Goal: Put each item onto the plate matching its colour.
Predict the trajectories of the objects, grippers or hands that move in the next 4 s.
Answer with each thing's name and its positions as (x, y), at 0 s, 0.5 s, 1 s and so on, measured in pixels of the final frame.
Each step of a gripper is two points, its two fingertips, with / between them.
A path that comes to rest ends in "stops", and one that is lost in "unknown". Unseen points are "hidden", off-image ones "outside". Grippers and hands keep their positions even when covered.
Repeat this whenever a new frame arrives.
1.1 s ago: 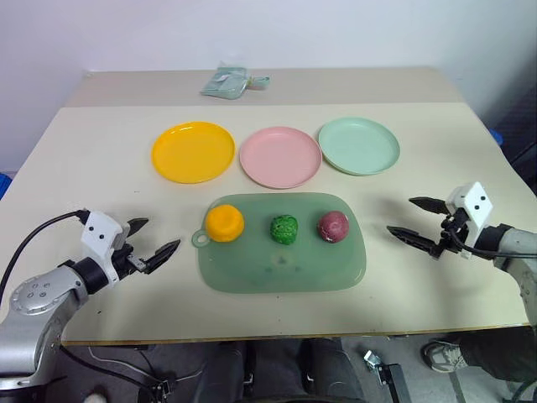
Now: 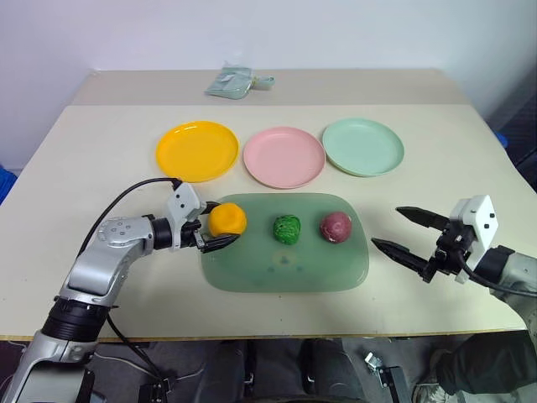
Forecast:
yellow-orange round fruit: (227, 221) (203, 144) (186, 145) (177, 145) (177, 149) stops
green round vegetable: (287, 229) (289, 229) (289, 229) (312, 206) (344, 177) (373, 155) stops
reddish-purple round fruit: (336, 227) (338, 227) (338, 227) (334, 226) (332, 226) (330, 226) (317, 198) (303, 170) (291, 146)
left gripper: (241, 235)/(222, 204) (221, 151)/(193, 131) (203, 149)/(181, 133) (222, 172)/(197, 153) (248, 220)/(228, 190) (268, 261)/(252, 222) (250, 248)/(228, 214) (231, 235)/(205, 207) (200, 222)/(166, 202)
right gripper: (371, 238)/(395, 208) (352, 242)/(376, 209) (320, 228)/(342, 194) (319, 208)/(340, 177) (337, 178)/(359, 156) (344, 142)/(375, 131) (322, 147)/(352, 132) (300, 153)/(329, 133) (295, 161)/(320, 135)

